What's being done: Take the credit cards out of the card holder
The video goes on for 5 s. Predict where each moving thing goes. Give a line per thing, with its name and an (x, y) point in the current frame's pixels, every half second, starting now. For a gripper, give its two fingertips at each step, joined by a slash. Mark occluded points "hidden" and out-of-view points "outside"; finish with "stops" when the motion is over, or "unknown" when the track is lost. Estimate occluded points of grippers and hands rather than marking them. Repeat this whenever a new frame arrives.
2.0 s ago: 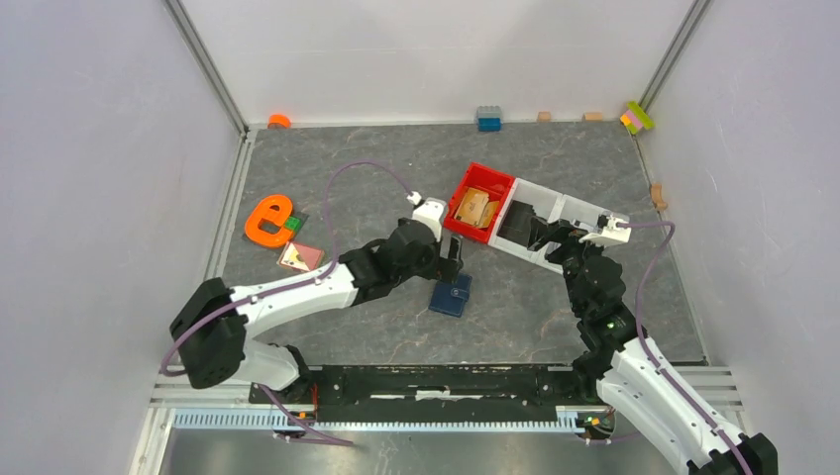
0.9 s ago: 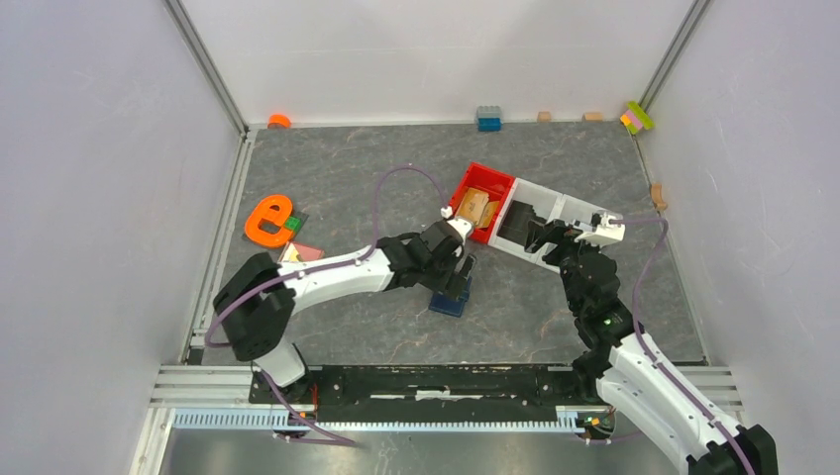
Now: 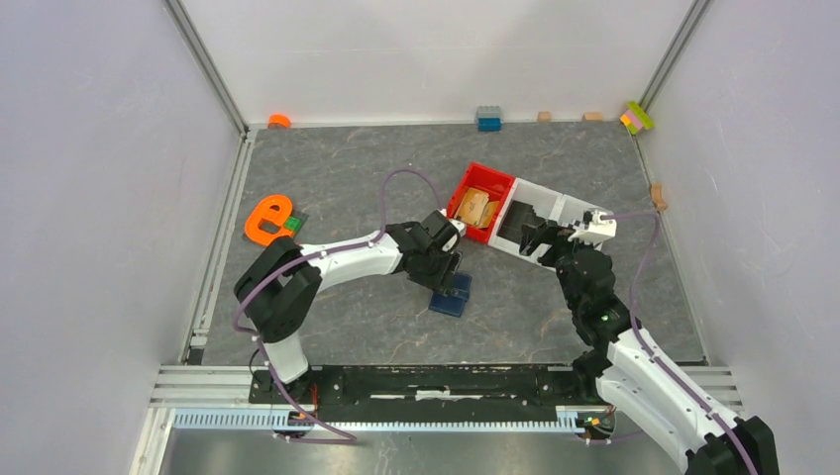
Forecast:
blue card holder: (450, 294) (455, 295) (455, 295) (455, 295) (453, 280) (446, 261) (445, 249) (441, 251) (441, 253) stops
robot's left gripper: (431, 286)/(447, 293) (439, 288)/(439, 288) (427, 279)/(443, 281) (432, 288)/(445, 290) (439, 280)/(449, 281) (424, 262)/(439, 263) (417, 245)/(433, 252) (422, 246)/(434, 254) (432, 253)/(432, 253) stops
robot's right gripper: (525, 224)/(559, 231) (513, 225)/(547, 228) (475, 245)/(505, 243) (475, 296)/(492, 299) (467, 279)/(469, 279) (458, 255)/(458, 255) (459, 246)/(459, 246) (457, 250)/(457, 250) (452, 255)/(467, 242) (441, 268)/(464, 246) (452, 250)/(484, 241)

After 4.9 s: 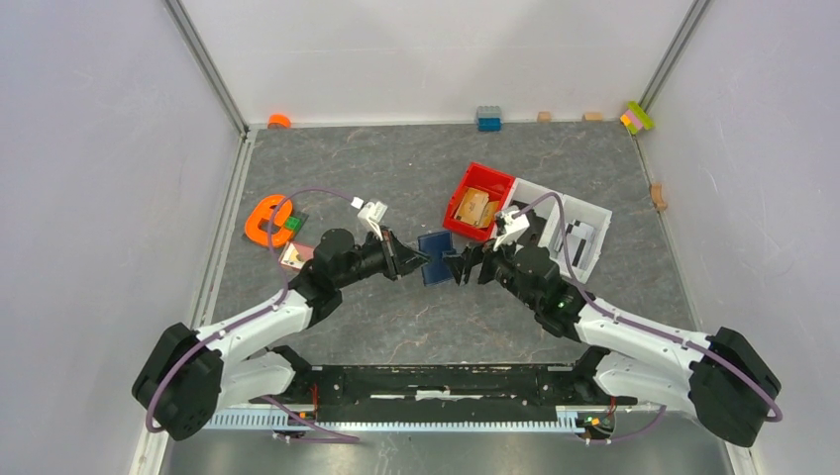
blue card holder: (437, 257) (435, 256) (435, 255) (440, 255) (447, 257) (454, 272) (460, 272) (466, 269) (468, 270) (467, 267) (473, 252)
robot's left gripper: (430, 257)/(430, 257) (425, 255)/(426, 255) (426, 255)/(426, 255) (428, 255)/(428, 255) (420, 248)/(431, 249) (420, 261)/(440, 262) (422, 265)/(441, 266) (427, 273)/(444, 273) (429, 274)/(445, 274) (430, 264)/(446, 264) (425, 259)/(441, 262)
robot's right gripper: (447, 255)/(477, 243) (476, 242)/(508, 239) (461, 252)/(484, 238) (462, 252)/(465, 249) (463, 250)/(463, 250) (456, 259)/(456, 259) (472, 254)/(472, 254) (467, 243)/(481, 239) (460, 253)/(480, 241) (470, 254)/(470, 254) (484, 242)/(484, 242)

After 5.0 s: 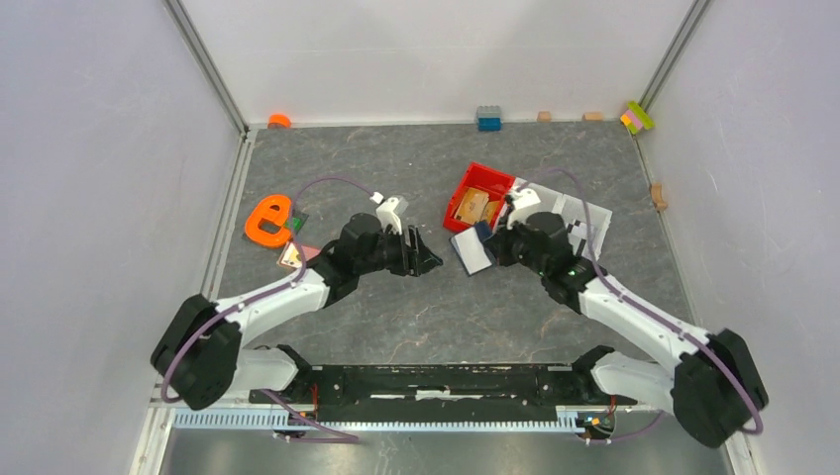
blue card holder: (475, 248) (467, 242) (462, 244) (459, 255) (457, 260) (454, 262) (451, 260) (450, 264) (451, 270) stops
robot's left gripper: (425, 258)/(441, 261) (425, 255)/(438, 260) (430, 248)/(443, 262) (440, 259)/(442, 263) (440, 263)/(442, 265) stops
robot's right gripper: (486, 241)/(486, 241) (484, 237)/(484, 237) (483, 240)/(483, 240) (474, 247)/(474, 247) (472, 250)/(472, 250) (459, 256)/(459, 256) (452, 261)/(455, 259) (445, 275)/(461, 267) stops

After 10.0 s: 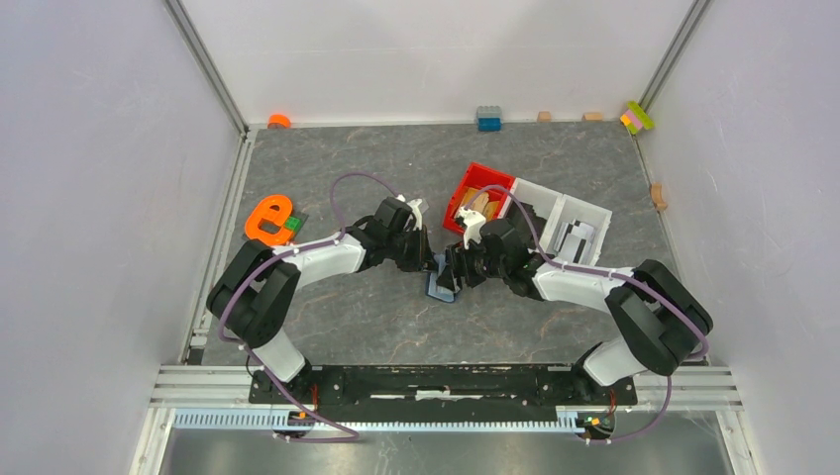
robot's right gripper: (438, 281)/(454, 272) (440, 280)/(454, 273) (435, 281)/(454, 270) (437, 282)/(451, 275) (440, 278)/(444, 276) (441, 277)/(444, 275) (444, 275)/(446, 274) (448, 274)/(450, 273) (450, 272)/(451, 272) (451, 270)/(471, 264) (448, 268)/(473, 259)

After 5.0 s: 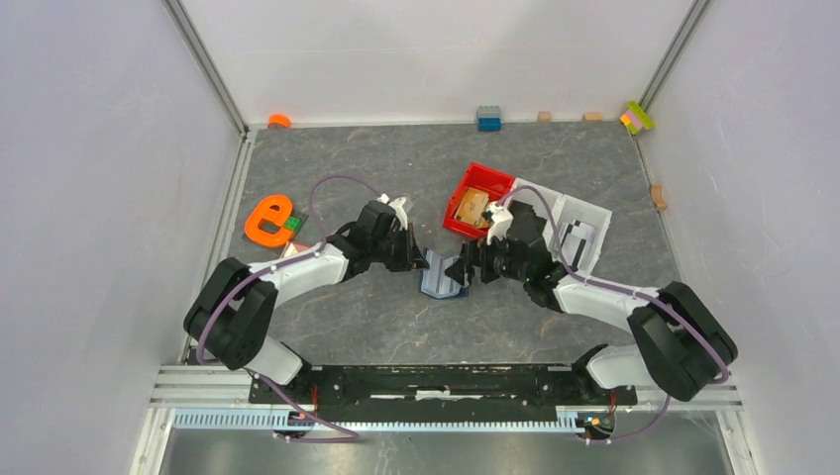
blue card holder: (444, 274) (444, 270) (438, 258) (437, 252) (444, 255) stops
robot's left gripper: (427, 266)/(427, 266) (424, 263)/(424, 263) (411, 251)/(411, 251) (413, 247)/(413, 247) (423, 252)/(423, 252) (406, 244)/(413, 243) (411, 245)/(414, 246) (438, 264)/(442, 265) (440, 255)/(448, 258) (448, 253)/(452, 255) (449, 255)/(449, 255)
robot's right gripper: (446, 271)/(471, 261) (456, 272)/(461, 270) (461, 266)/(485, 256) (457, 265)/(476, 250) (461, 261)/(466, 256) (465, 258)/(465, 258) (465, 265)/(465, 264) (461, 268)/(461, 267) (457, 266)/(457, 266) (459, 262)/(459, 262) (465, 259)/(466, 257)

